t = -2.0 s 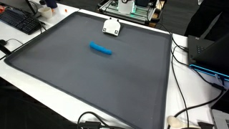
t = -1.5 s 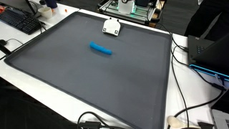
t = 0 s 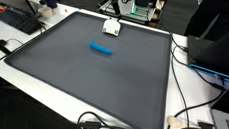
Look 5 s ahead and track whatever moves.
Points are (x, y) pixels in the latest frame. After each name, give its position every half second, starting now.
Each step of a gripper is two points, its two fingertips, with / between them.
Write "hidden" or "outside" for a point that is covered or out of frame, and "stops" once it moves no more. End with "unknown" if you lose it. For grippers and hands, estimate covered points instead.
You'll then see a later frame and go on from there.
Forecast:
white dough cutter: (111, 28) (111, 28) (111, 28) (111, 27) (111, 27) (111, 27) (111, 26) (113, 21) (114, 19) (113, 25) (112, 30)
gripper: (119, 14)/(120, 20) (116, 20)/(116, 25) (115, 23)/(115, 28) (115, 26)/(115, 28) (114, 27)/(114, 27) (115, 27)/(115, 28) (115, 26)/(115, 26) (119, 21)/(119, 21) (118, 17)/(119, 17) (116, 23)/(116, 23) (115, 28)/(115, 28)

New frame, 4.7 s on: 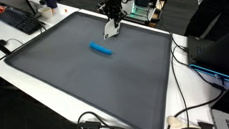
white dough cutter: (112, 29) (111, 31) (111, 34) (110, 40) (107, 45) (106, 48) stops
gripper: (115, 27)/(116, 27) (115, 28)/(115, 28) (114, 30)/(114, 30) (112, 36)/(112, 37) (109, 40)/(109, 41) (108, 43)/(108, 43) (108, 44)/(108, 44) (108, 45)/(108, 45) (108, 45)/(108, 46) (108, 44)/(109, 44) (108, 43)/(109, 44)

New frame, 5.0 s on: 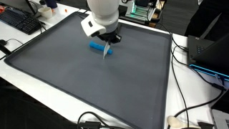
white dough cutter: (107, 49) (108, 48) (109, 46) (110, 44) (109, 40) (107, 39) (103, 39) (103, 43) (102, 45) (102, 46) (102, 47)
gripper: (108, 43)/(109, 44) (109, 42)/(110, 42) (111, 40)/(111, 41) (111, 38)/(112, 39) (111, 36)/(112, 36) (108, 31)/(108, 31) (105, 34)/(106, 34) (105, 38)/(105, 38) (104, 41)/(104, 41) stops

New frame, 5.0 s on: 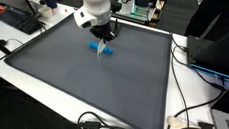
white dough cutter: (102, 47) (102, 47) (103, 46) (104, 44) (104, 43) (103, 40) (100, 37) (98, 37) (97, 40) (97, 42) (96, 43)
gripper: (104, 42)/(104, 42) (104, 43)/(104, 43) (104, 42)/(105, 42) (106, 39)/(106, 40) (106, 39)/(106, 39) (105, 36)/(106, 36) (102, 32)/(103, 32) (100, 32)/(100, 32) (100, 35)/(100, 35) (99, 37)/(100, 37) (98, 39)/(99, 39)

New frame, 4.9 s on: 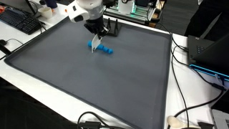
white dough cutter: (96, 43) (96, 44) (97, 45) (97, 44) (98, 43) (99, 42) (99, 39) (96, 37) (92, 36) (91, 37) (90, 38)
gripper: (99, 38)/(99, 38) (99, 40)/(99, 40) (99, 40)/(99, 41) (99, 40)/(100, 40) (100, 38)/(101, 39) (101, 37)/(101, 37) (101, 35)/(101, 35) (98, 32)/(99, 32) (94, 32)/(95, 32) (93, 33)/(93, 33) (92, 33)/(92, 33)

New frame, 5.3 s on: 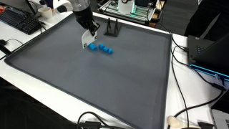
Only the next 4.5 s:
white dough cutter: (89, 38) (89, 40) (90, 42) (90, 43) (90, 44) (92, 43) (93, 42) (95, 40) (96, 36) (96, 29)
gripper: (92, 35)/(93, 35) (93, 37)/(93, 37) (93, 38)/(93, 38) (93, 40)/(93, 40) (93, 40)/(94, 41) (95, 39)/(95, 40) (96, 39)/(96, 39) (98, 37)/(98, 37) (99, 33)/(100, 33) (98, 26)/(99, 26)

